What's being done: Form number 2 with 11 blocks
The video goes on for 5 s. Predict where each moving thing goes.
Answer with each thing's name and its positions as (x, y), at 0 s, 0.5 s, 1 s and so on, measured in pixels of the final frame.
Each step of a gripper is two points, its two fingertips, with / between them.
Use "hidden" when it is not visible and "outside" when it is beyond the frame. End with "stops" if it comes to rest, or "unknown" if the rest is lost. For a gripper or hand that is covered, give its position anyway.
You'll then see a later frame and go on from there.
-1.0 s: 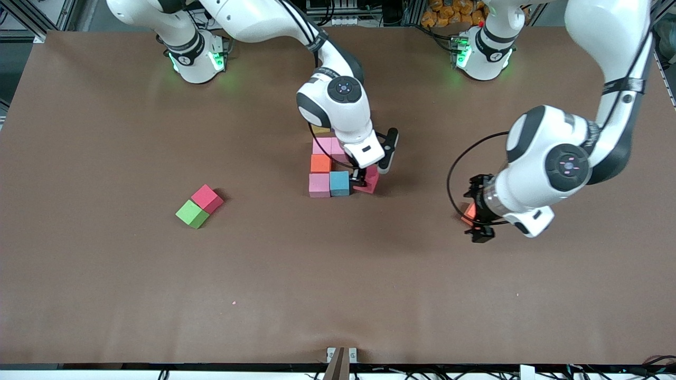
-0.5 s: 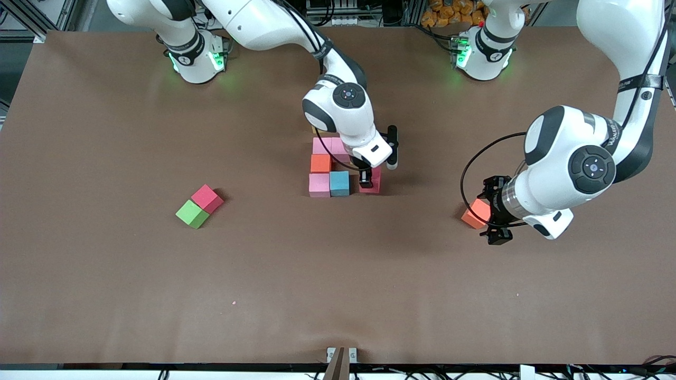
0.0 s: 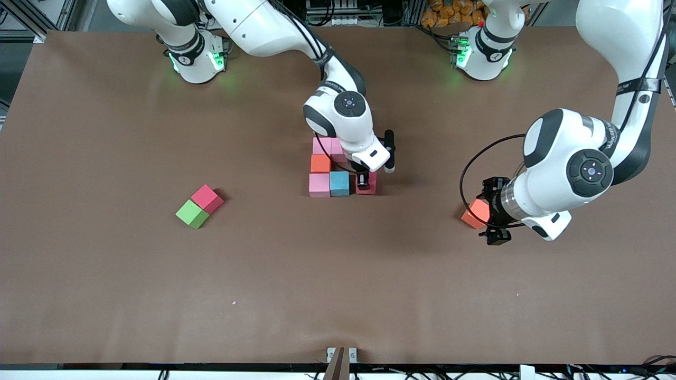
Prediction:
robot's left gripper: (483, 234)/(480, 200) (481, 234)/(478, 200) (481, 233)/(482, 199) (480, 232)/(482, 198) (480, 232)/(482, 198) (480, 232)/(482, 198) (481, 231)/(483, 197) (478, 228)/(481, 194) (478, 217)/(490, 184) (487, 197)/(510, 169) (498, 160)/(533, 140)
robot's right gripper: (366, 188)/(366, 174) (361, 188)/(361, 174) (361, 188)/(361, 173) (359, 190)/(359, 176) (359, 190)/(359, 176) (360, 193)/(360, 173) (361, 194)/(360, 169) (363, 190)/(362, 166) (336, 177)/(340, 149) (230, 187)/(250, 155) (115, 180)/(151, 157)

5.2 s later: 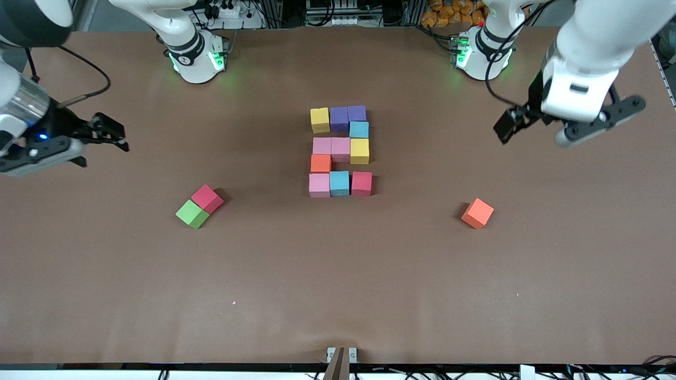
robot's left gripper: (503, 140)/(541, 122) (506, 105)/(552, 96) (549, 78)/(598, 77) (559, 82)/(606, 80) (551, 80)/(599, 79) (562, 79)/(609, 78) (555, 78)/(603, 77) (563, 85)/(610, 83) (577, 111)/(623, 106) (580, 120)/(624, 114) (576, 120)/(621, 114)
robot's right gripper: (88, 163)/(126, 149) (54, 136)/(95, 133) (20, 129)/(64, 127) (19, 132)/(64, 129) (12, 132)/(58, 129) (13, 133)/(59, 130) stops

